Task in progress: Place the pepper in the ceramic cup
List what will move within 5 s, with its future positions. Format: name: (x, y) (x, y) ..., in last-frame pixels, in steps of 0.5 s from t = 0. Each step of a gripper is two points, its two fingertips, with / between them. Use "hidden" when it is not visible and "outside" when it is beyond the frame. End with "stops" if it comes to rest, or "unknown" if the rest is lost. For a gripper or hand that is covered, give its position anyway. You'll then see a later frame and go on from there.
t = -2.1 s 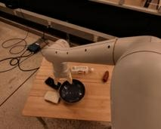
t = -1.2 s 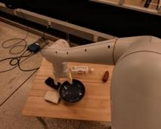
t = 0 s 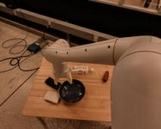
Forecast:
dark red pepper: (106, 77) (106, 77) (106, 77) (106, 77) (106, 77) (106, 77) (106, 77) (106, 77) (106, 76) (106, 75) (102, 70)
robot's right gripper: (56, 84)/(72, 82) (56, 84)/(72, 83) (68, 80)/(82, 79) (83, 77)/(97, 77) (93, 75)/(105, 76) (97, 74)/(109, 75) (100, 74)/(112, 76) (101, 75)/(113, 77) (103, 76)/(111, 77) (105, 75)/(106, 75) (102, 69)/(103, 69)

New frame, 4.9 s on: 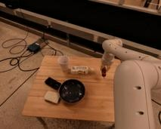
dark red pepper: (104, 71) (97, 64) (89, 59) (82, 56) (75, 54) (69, 53) (66, 53) (62, 52) (62, 54) (62, 55) (63, 58)
robot's right gripper: (104, 71)/(104, 71) (96, 63)/(97, 63) (89, 58)/(90, 58) (81, 55)/(81, 55) (74, 53)/(75, 53) (68, 53)/(69, 53) (65, 52)/(65, 52) (62, 53)/(63, 52) (59, 54)/(63, 53) (56, 57)/(68, 53) (56, 57)/(68, 53)

